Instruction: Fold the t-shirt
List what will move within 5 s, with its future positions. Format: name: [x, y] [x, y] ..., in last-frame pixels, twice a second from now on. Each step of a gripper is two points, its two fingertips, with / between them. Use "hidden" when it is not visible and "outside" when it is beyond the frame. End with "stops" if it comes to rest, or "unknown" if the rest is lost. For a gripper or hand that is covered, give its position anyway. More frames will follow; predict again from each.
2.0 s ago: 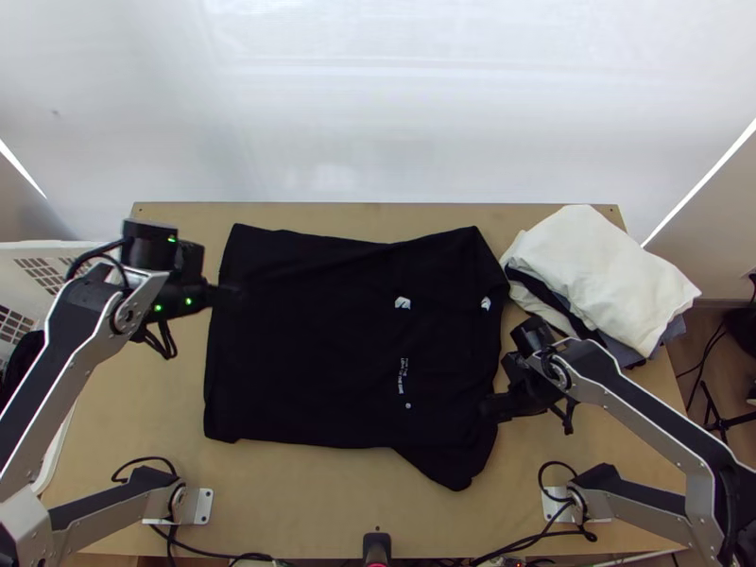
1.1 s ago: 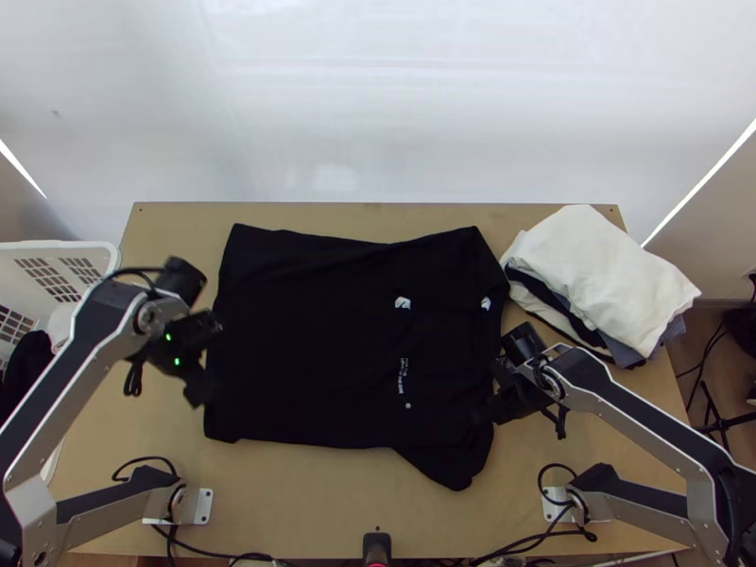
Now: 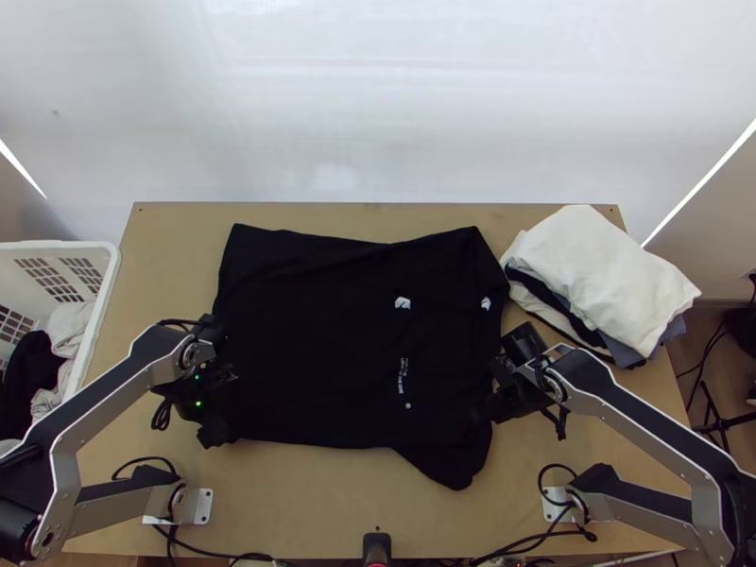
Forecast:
black printed t-shirt: [360, 345] [361, 344] [365, 341] [370, 335] [374, 331] [374, 331] [374, 331] [374, 331] [374, 330] [374, 330] [351, 280]
robot's left gripper: [196, 421]/[216, 447] [212, 426]/[212, 426] [197, 372]/[197, 372] [218, 334]/[218, 334] [248, 288]/[259, 292] [230, 288]/[263, 290] [234, 327]/[260, 315] [242, 339]/[267, 326] [257, 334]/[272, 327] [262, 331]/[262, 331] [180, 248]/[180, 248]
robot's right gripper: [483, 416]/[483, 416] [483, 416]/[483, 416] [485, 418]/[485, 418] [490, 414]/[490, 414] [492, 414]/[492, 414] [492, 416]/[492, 416] [491, 415]/[491, 415] [490, 415]/[490, 415] [490, 415]/[490, 415] [491, 413]/[491, 413] [517, 295]/[517, 295]

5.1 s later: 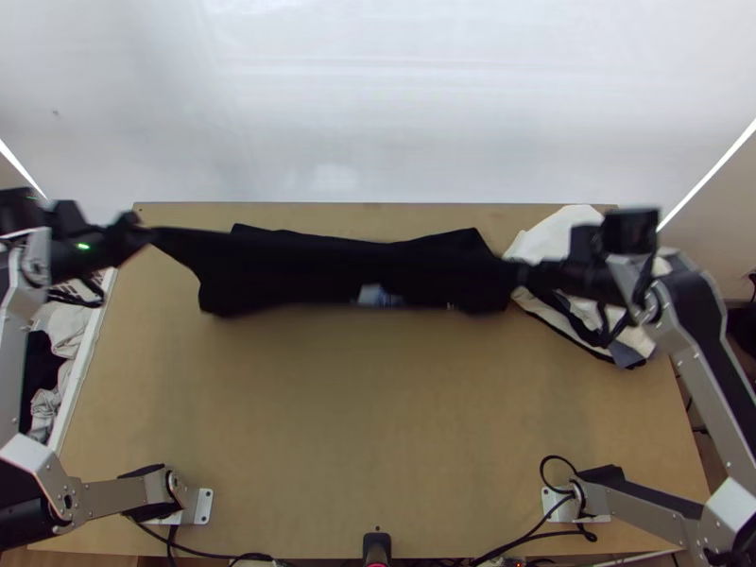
black printed t-shirt: [345, 268] [337, 219] [331, 151] [363, 293] [366, 324] [370, 235] [371, 195] [364, 261] [363, 342] [370, 364] [368, 344]
robot's left gripper: [157, 235]/[157, 235] [106, 172]/[106, 172] outside outside outside [117, 169]/[117, 169] [37, 111]/[37, 111] outside outside [140, 273]/[140, 273] [177, 251]/[177, 251]
robot's right gripper: [526, 268]/[526, 268] [549, 146]/[549, 146] [678, 59]/[678, 59] outside [744, 153]/[744, 153] [576, 81]/[576, 81] [692, 59]/[692, 59] outside outside [563, 254]/[563, 254] [516, 230]/[516, 230]

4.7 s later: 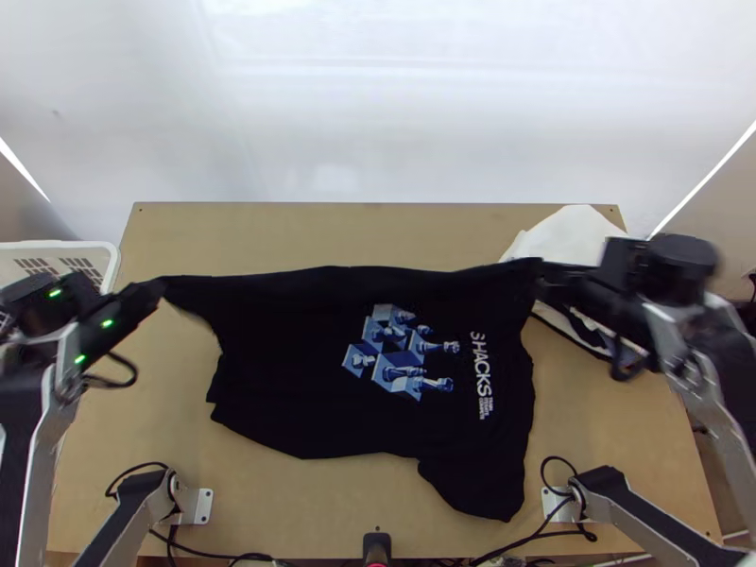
black printed t-shirt: [373, 369] [364, 328] [360, 104] [364, 197] [368, 291] [372, 384] [370, 387] [357, 371] stops
robot's left gripper: [168, 283]/[168, 283] [162, 192]/[162, 192] [18, 20]/[18, 20] outside outside [162, 257]/[162, 257] [184, 255]/[184, 255] [189, 239]/[189, 239] [204, 224]/[204, 224] [211, 242]/[211, 242] [207, 257]/[207, 257]
robot's right gripper: [530, 263]/[530, 263] [529, 172]/[530, 172] [683, 32]/[683, 32] outside outside [544, 249]/[544, 249] [519, 269]/[519, 269] [504, 242]/[504, 242] [481, 225]/[481, 225] [480, 225]/[480, 225] [485, 247]/[485, 247]

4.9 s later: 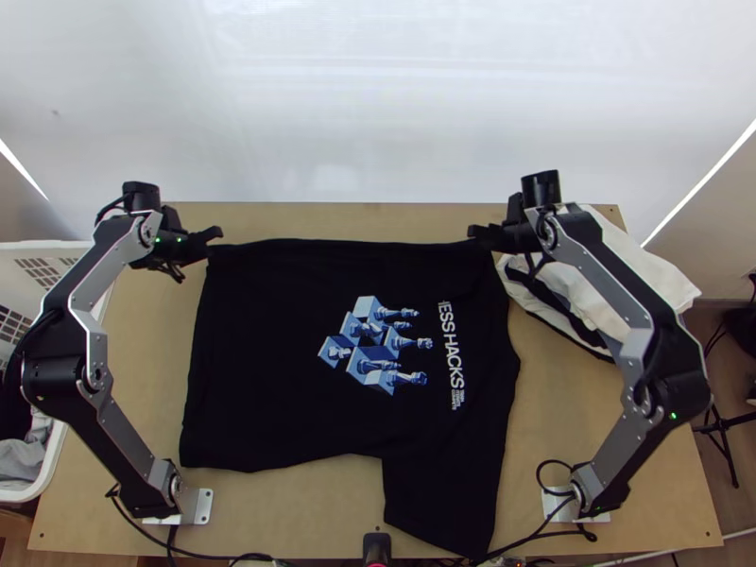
black printed t-shirt: [353, 366] [353, 373] [353, 380] stops
robot's left gripper: [210, 255]/[210, 255] [193, 265]/[193, 265] [195, 283]/[195, 283] [202, 296]/[202, 296] [189, 332]/[214, 331] [186, 332]/[218, 335] [199, 324]/[232, 326] [205, 320]/[239, 320] [202, 313]/[236, 312] [200, 318]/[234, 320] [191, 397]/[219, 417]
robot's right gripper: [482, 241]/[483, 241] [493, 264]/[493, 264] [493, 299]/[493, 299] [497, 313]/[498, 313] [489, 344]/[531, 347] [499, 394]/[536, 410] [494, 444]/[529, 459] [488, 470]/[519, 475] [482, 473]/[508, 469] [494, 459]/[495, 459] [493, 457]/[493, 457]

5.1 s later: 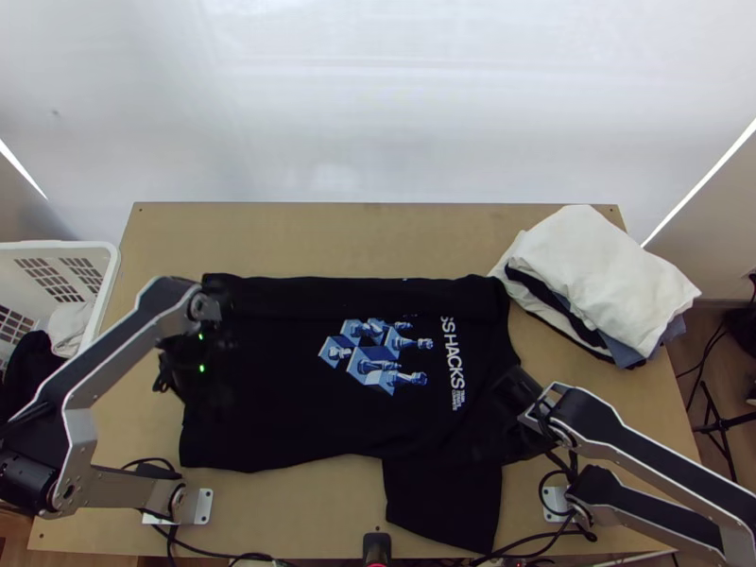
black printed t-shirt: [354, 384] [354, 384] [354, 384] [355, 384] [358, 378] [358, 366] [356, 352] [352, 344] stops
robot's left gripper: [188, 411]/[215, 432] [165, 445]/[189, 472] [178, 450]/[199, 472] [194, 457]/[194, 457] [190, 435]/[190, 435] [196, 399]/[196, 399] [189, 356]/[189, 356] [187, 328]/[199, 332] [185, 348]/[218, 355] [190, 357]/[217, 363] [204, 350]/[204, 350]
robot's right gripper: [493, 457]/[494, 457] [493, 458]/[493, 458] [491, 459]/[492, 459] [492, 458]/[492, 458] [499, 436]/[500, 436] [498, 400]/[499, 400] [501, 366]/[501, 366] [500, 344]/[500, 344] [498, 347]/[498, 346] stops

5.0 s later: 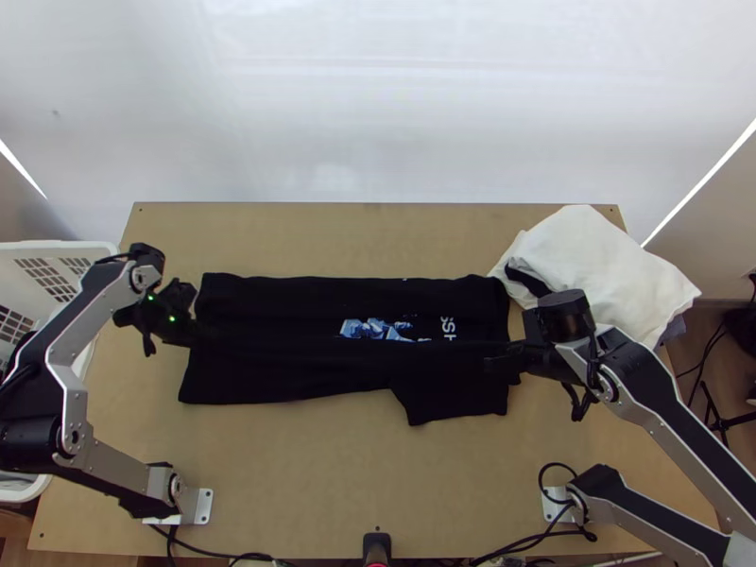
robot's left gripper: [204, 350]/[204, 350] [207, 358]/[207, 358] [216, 406]/[216, 406] [197, 403]/[216, 410] [197, 401]/[211, 405] [189, 421]/[212, 425] [202, 418]/[220, 421] [216, 413]/[218, 413] [207, 397]/[207, 397] [183, 390]/[183, 390] [190, 413]/[190, 413]
robot's right gripper: [498, 350]/[498, 350] [495, 388]/[495, 388] [499, 432]/[499, 432] [510, 417]/[511, 417] [512, 412]/[512, 412] [509, 414]/[510, 414] [508, 415]/[508, 415] [506, 414]/[507, 414] [505, 405]/[505, 405] [526, 378]/[526, 378] [540, 403]/[540, 403]

